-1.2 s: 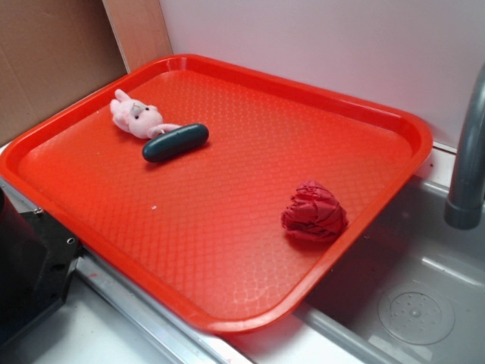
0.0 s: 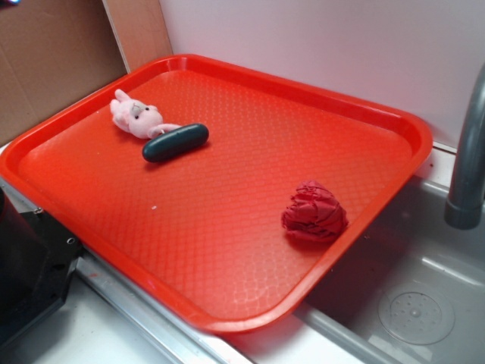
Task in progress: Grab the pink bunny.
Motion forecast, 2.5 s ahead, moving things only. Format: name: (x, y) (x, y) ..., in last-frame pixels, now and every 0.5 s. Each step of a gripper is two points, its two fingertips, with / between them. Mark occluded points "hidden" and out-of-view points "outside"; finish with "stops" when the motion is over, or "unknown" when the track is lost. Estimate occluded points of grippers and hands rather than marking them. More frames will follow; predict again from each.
pink plush bunny: (139, 117) (139, 117) (139, 117) (141, 118) (133, 100) (125, 81)
dark green toy cucumber: (175, 143) (175, 143) (175, 143) (176, 144) (180, 152) (184, 158)
robot's right gripper: (14, 4)/outside (51, 42)/(107, 12) (87, 102)/(131, 74) (114, 136)/(154, 112) (123, 124)/(153, 110) (115, 74)/(150, 66)

